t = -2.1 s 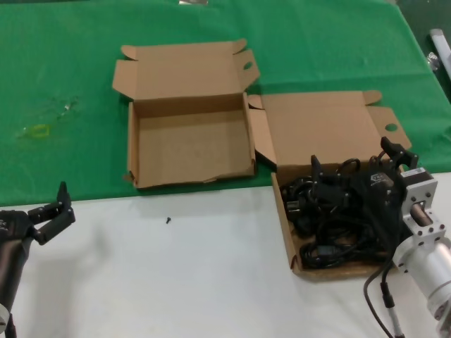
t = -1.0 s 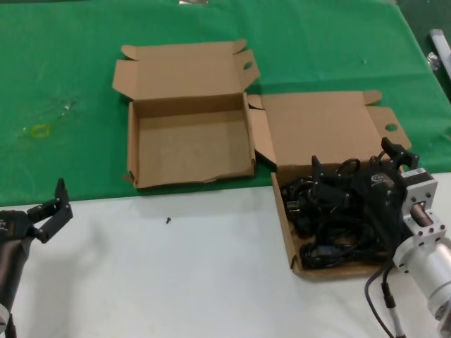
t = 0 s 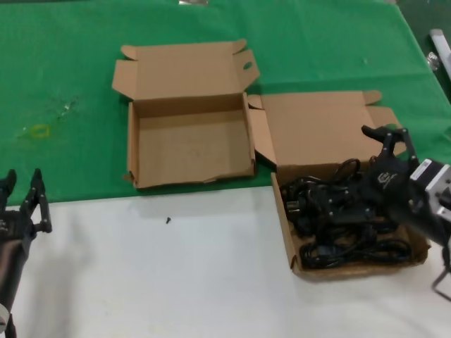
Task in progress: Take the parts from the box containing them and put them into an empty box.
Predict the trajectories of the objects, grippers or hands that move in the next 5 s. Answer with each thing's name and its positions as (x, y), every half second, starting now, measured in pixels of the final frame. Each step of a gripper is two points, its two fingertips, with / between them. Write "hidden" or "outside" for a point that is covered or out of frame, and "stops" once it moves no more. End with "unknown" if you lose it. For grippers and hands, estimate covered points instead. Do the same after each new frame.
bundled black power cord: (344, 189) (344, 189) (344, 189) (344, 189) (344, 189) (346, 186) (348, 176) (350, 164) (321, 137) (264, 127) (206, 127)
robot's left gripper: (14, 177)/(40, 175) (22, 175)/(32, 175) stops
robot's right gripper: (317, 187)/(366, 131) (349, 221)/(361, 147) (377, 217)/(368, 148) (369, 213)/(359, 148) (361, 205)/(354, 160) (360, 201)/(356, 177) (358, 191)/(357, 181) (364, 173)/(363, 163) (332, 144)/(332, 133) (261, 133)/(260, 122) (213, 132)/(212, 122)

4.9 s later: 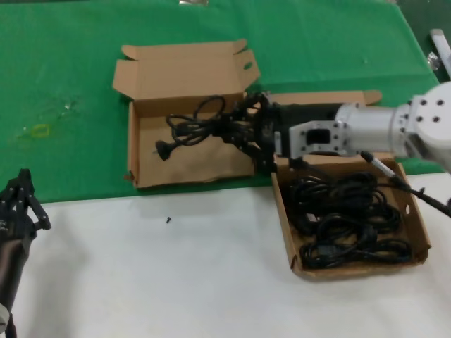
bundled black power cord: (210, 127) (192, 130) (190, 132) (191, 139) (195, 148) (197, 153) stops
robot's left gripper: (25, 175)/(30, 175) (25, 175)/(30, 175) (25, 175)/(30, 175) (25, 175)/(30, 175) (25, 175)/(30, 175) (25, 175)/(30, 175) (24, 175)/(30, 175) (18, 176)/(35, 175) (6, 179)/(46, 176) outside/(59, 180) outside/(63, 183)
robot's right gripper: (219, 133)/(218, 123) (200, 135)/(199, 126) (198, 138)/(196, 127) (196, 142)/(193, 125) (209, 143)/(204, 109) (229, 148)/(226, 88) (238, 153)/(237, 85) (233, 154)/(245, 84) (236, 153)/(266, 88) (251, 151)/(298, 98) (278, 153)/(337, 115)

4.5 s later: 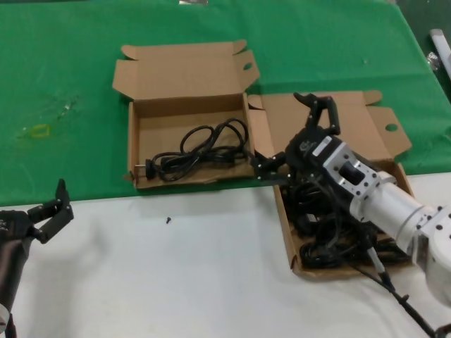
robot's right gripper: (251, 151)/(298, 98) (278, 153)/(337, 115) (313, 159)/(380, 139) (318, 160)/(386, 142) stops

